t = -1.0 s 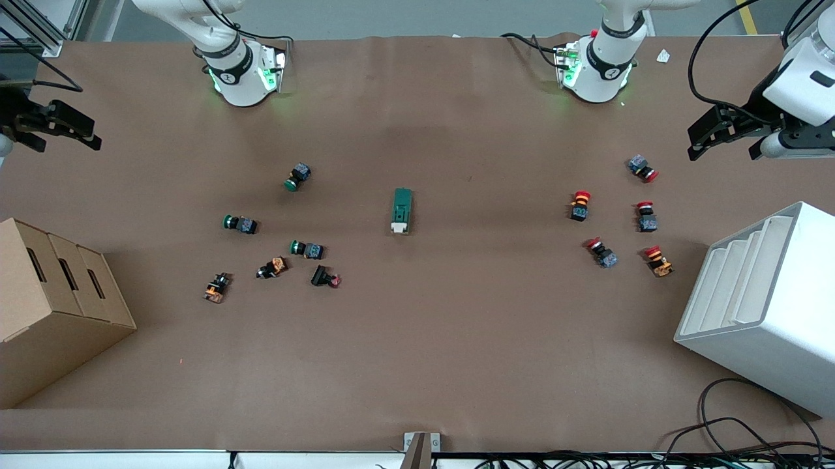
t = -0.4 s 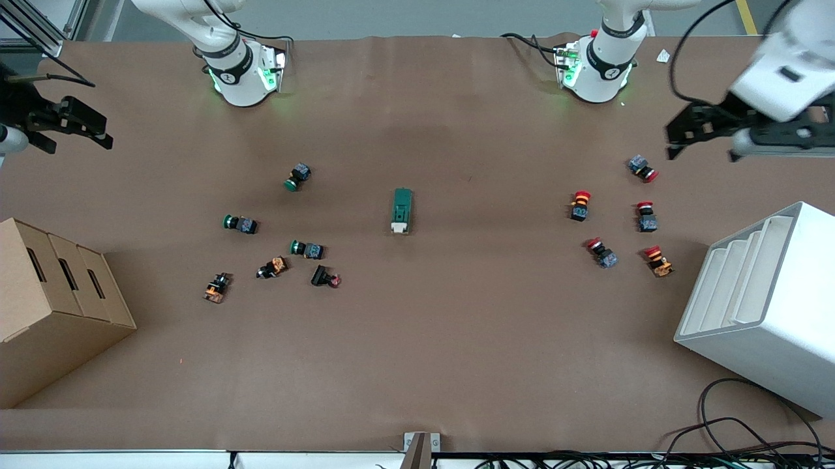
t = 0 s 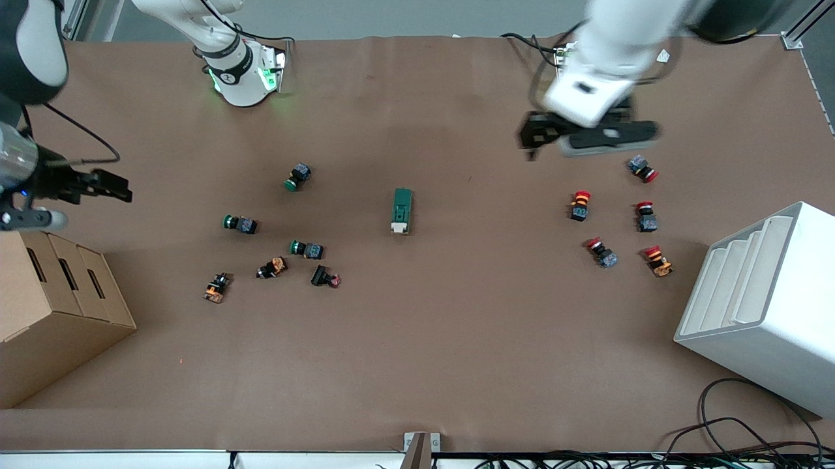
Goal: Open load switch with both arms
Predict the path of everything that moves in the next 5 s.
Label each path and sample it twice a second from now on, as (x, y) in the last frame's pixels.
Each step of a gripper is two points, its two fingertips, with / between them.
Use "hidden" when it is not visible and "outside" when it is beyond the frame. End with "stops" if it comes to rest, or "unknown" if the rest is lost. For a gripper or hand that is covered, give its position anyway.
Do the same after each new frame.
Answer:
robot's left gripper: (535, 156)/(585, 151) (434, 154)/(473, 142) (397, 157)/(429, 146) (389, 169)/(420, 165) (393, 193)/(425, 192) (388, 195)/(419, 196) (388, 197)/(419, 198) (388, 197)/(419, 199) (388, 197)/(419, 199) (389, 200)/(420, 201) (378, 190)/(412, 183)
robot's right gripper: (80, 198)/(128, 196) (151, 197)/(188, 215) (233, 202)/(260, 233) (342, 208)/(357, 241) (381, 216)/(391, 247) (382, 204)/(393, 235) (384, 186)/(397, 217) (390, 170)/(404, 200) (389, 161)/(404, 191) (340, 195)/(362, 225) (197, 224)/(235, 242)

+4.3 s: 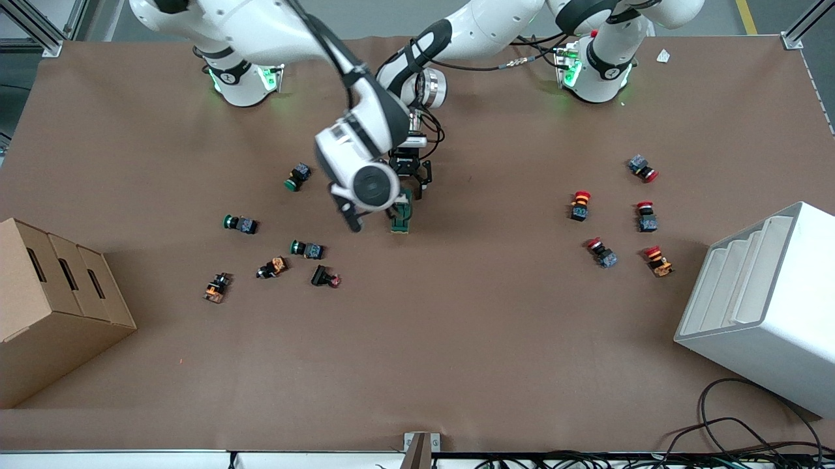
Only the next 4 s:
robot's left gripper: (388, 198)/(419, 199) (385, 196)/(417, 192) (383, 185)/(420, 174) (465, 183)/(511, 167) (585, 190)/(642, 178) (664, 173)/(722, 168) (702, 156)/(760, 157) (702, 149)/(760, 151) (700, 147)/(756, 150)
robot's right gripper: (372, 175)/(389, 205) (259, 215)/(292, 239) (112, 229)/(155, 235) (53, 226)/(102, 230) (64, 223)/(112, 226) (71, 208)/(121, 210) (60, 177)/(110, 179) (52, 158)/(104, 160) (52, 158)/(104, 160)

